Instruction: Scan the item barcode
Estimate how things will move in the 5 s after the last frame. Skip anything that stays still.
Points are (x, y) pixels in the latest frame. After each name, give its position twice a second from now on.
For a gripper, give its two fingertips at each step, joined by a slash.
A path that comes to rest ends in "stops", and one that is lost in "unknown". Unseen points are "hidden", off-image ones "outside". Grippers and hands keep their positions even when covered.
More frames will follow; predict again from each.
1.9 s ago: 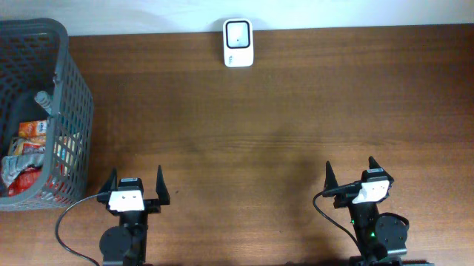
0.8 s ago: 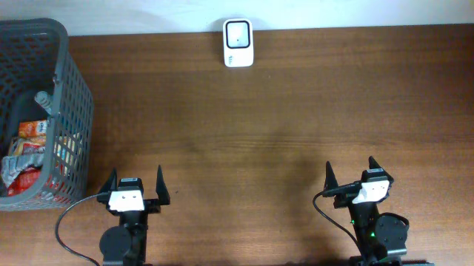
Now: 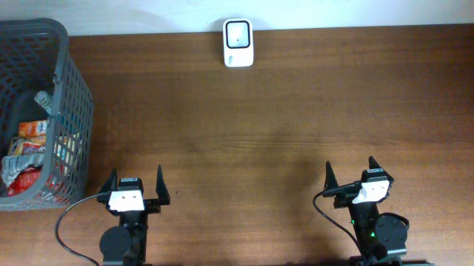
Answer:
robot's left gripper: (117, 169)/(158, 167) (153, 158)/(194, 182) (170, 189)/(209, 228) (162, 165)/(204, 222) (156, 111)/(194, 134) (124, 86)/(170, 96) outside/(13, 25) outside outside/(31, 85) (14, 107)/(48, 83) (33, 118)/(61, 98)

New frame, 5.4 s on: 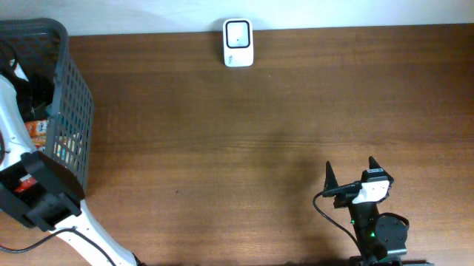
blue mouthwash bottle: (52, 110) (52, 110) (52, 110) (22, 67) (61, 32) (163, 34) (250, 78) (276, 83) (283, 83) stops
robot's left gripper: (37, 115)/(59, 100) (46, 117)/(63, 105) (50, 116)/(60, 109) (5, 75)/(17, 66) (8, 22)/(22, 14) (161, 25)/(175, 23) (245, 67)/(256, 68) (271, 75)/(282, 78) (275, 80)/(296, 86) (272, 63)/(307, 72) (153, 27)/(198, 26)

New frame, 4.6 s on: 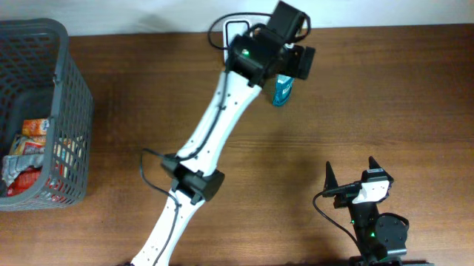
small black and red foil packet: (21, 165) (21, 165) (21, 165) hidden hidden hidden (21, 160) (22, 160) (21, 155) (13, 138) (4, 121)
small orange box: (38, 127) (38, 127) (38, 127) (38, 127) (41, 124) (43, 122) stops
robot's left gripper: (268, 52)/(305, 62) (100, 26)/(148, 18) outside/(16, 84) (21, 161)/(46, 133) (29, 169)/(43, 151) (30, 155)/(30, 155) outside/(12, 121) (8, 178)/(30, 149) (23, 174)/(34, 160) (25, 171)/(32, 163) outside/(5, 116)

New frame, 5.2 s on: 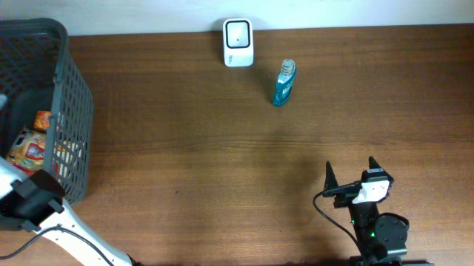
small black and red foil packet: (1, 101) (54, 47) (148, 36) (185, 66) (221, 95) (241, 108) (247, 106) (250, 104) (251, 103) (257, 105) (260, 106)
robot's left gripper: outside (58, 39)/(63, 31) (182, 47)/(190, 44) (231, 83)/(238, 83) (237, 100)/(255, 102) (234, 103)/(254, 105) (222, 114)/(233, 115) (227, 108)/(238, 109) (230, 98)/(233, 98) (241, 98)/(242, 98) (246, 96)/(250, 96)

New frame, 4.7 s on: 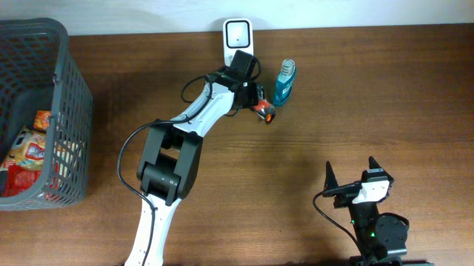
red snack bag: (33, 183) (33, 183) (33, 183) (33, 183) (33, 183) (33, 183) (33, 183) (29, 176) (24, 164) hidden (65, 31)
robot's left gripper: (246, 100)/(247, 100) (242, 96)/(247, 95) (129, 30)/(159, 21) outside outside/(21, 128) (14, 177)/(40, 149) (14, 193)/(36, 165) (36, 185)/(42, 178) (20, 169)/(23, 166) outside (65, 31)/(67, 27)

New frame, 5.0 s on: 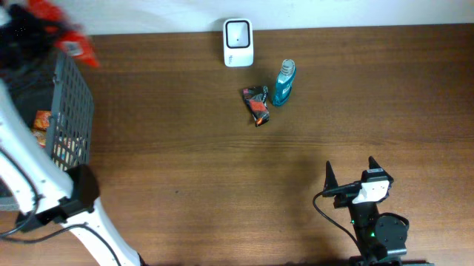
red snack bag: (65, 31) (181, 63) (208, 92) (230, 115) stops
yellow snack bag: (40, 152) (40, 152) (40, 152) (40, 152) (40, 152) (40, 152) (40, 152) (40, 152) (40, 152) (39, 153) (21, 117)
robot's left gripper: (65, 31)/(67, 27) (177, 62)/(181, 61) (226, 100)/(229, 101) (209, 108)/(241, 109) (104, 52)/(149, 42) outside outside/(24, 116) (27, 162)/(54, 134) (36, 163)/(61, 136) (53, 156)/(55, 154) (27, 112)/(28, 110)

